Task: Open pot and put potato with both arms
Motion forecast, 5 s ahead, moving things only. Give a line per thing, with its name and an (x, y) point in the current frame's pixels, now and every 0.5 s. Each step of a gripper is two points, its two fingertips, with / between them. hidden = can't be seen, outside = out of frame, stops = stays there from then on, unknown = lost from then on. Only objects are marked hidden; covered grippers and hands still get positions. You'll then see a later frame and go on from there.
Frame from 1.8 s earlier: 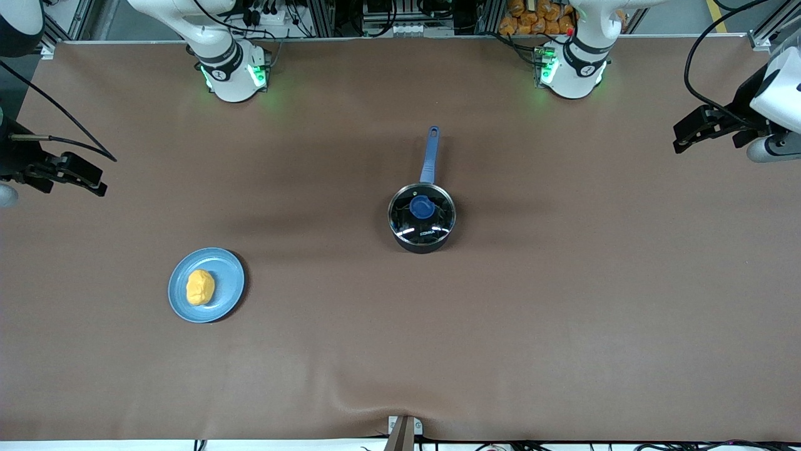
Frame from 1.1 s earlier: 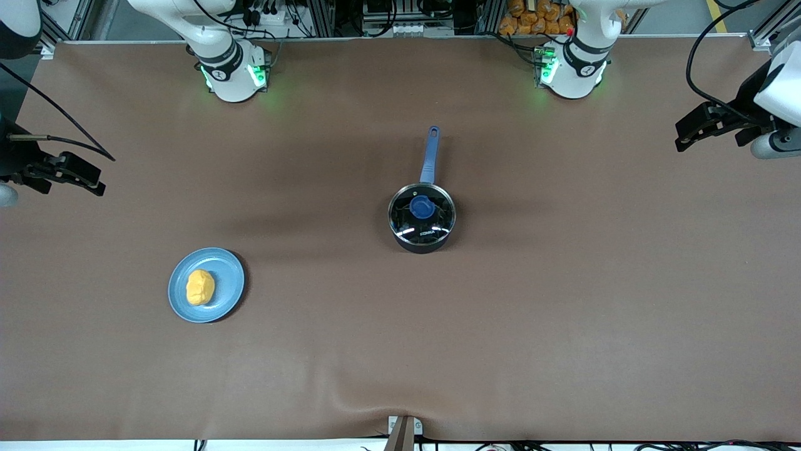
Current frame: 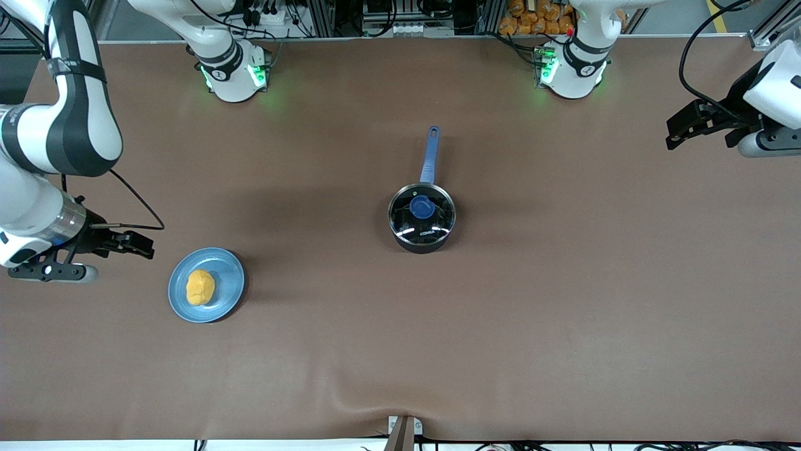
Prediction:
yellow potato: (200, 287) (200, 287) (200, 287) (200, 287) (200, 287) (200, 287) (187, 285) (170, 279) (140, 253) (161, 229) (281, 217)
glass lid with blue knob: (422, 213) (422, 213) (422, 213) (422, 213) (422, 213) (422, 213) (422, 213) (424, 214) (454, 221) (542, 226) (587, 225)
robot's left gripper: (671, 145)/(725, 143) (631, 159)/(682, 158) (512, 208)/(556, 199) (440, 223)/(473, 201) (410, 224)/(437, 199) (406, 219)/(431, 196) (408, 217)/(431, 196) (412, 216)/(428, 202) (443, 218)/(462, 203) (541, 225)/(562, 211) (585, 223)/(607, 212)
robot's right gripper: (107, 253)/(148, 254) (115, 261)/(156, 262) (154, 283)/(191, 282) (163, 292)/(198, 293) (175, 291)/(209, 291) (181, 291)/(212, 291) (190, 292)/(208, 292) (160, 285)/(181, 284) (124, 253)/(149, 252) (142, 235)/(167, 234) (272, 215)/(296, 216)

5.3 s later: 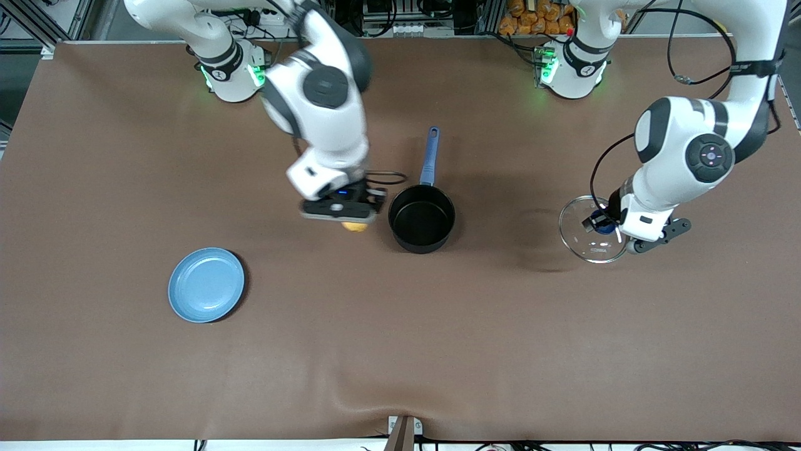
yellow potato: (357, 214) (408, 213) (414, 216) (419, 218) (419, 221) stops
robot's left gripper: (589, 228)/(609, 218) (576, 238)/(594, 229) (579, 239)/(597, 230) (580, 233)/(598, 226) (585, 232)/(616, 219) (652, 208)/(694, 191) (678, 196)/(726, 179) (684, 165)/(736, 148) (677, 163)/(729, 147) (678, 163)/(730, 148) (674, 155)/(727, 144)
robot's right gripper: (342, 217)/(364, 219) (398, 215)/(418, 216) (404, 219)/(422, 220) (410, 222)/(428, 223) (410, 224)/(428, 225) (409, 225)/(427, 227) (408, 225)/(429, 227) (409, 229)/(431, 231) (363, 211)/(391, 215) (218, 167)/(271, 172) (79, 171)/(136, 173)

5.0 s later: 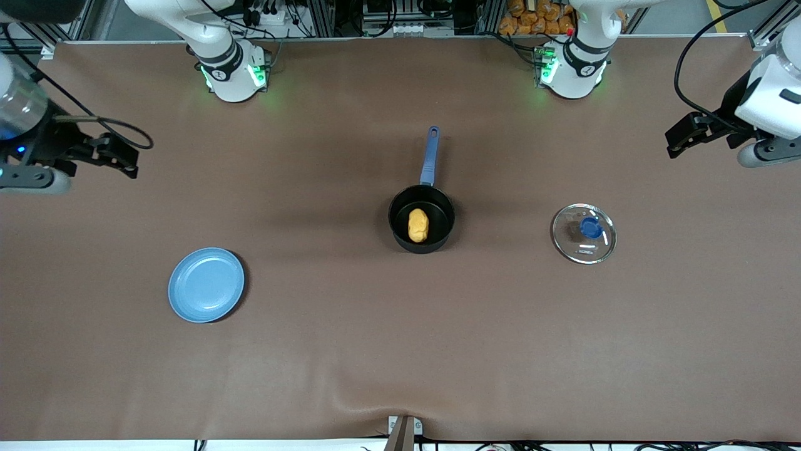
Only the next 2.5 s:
robot's left gripper: (673, 154)/(727, 144) (669, 146)/(725, 141) (682, 138)/(736, 134) stops
robot's right gripper: (78, 172)/(135, 173) (69, 176)/(123, 177) (51, 179)/(103, 178) (65, 165)/(114, 164) (66, 164)/(115, 163) (58, 165)/(111, 164)

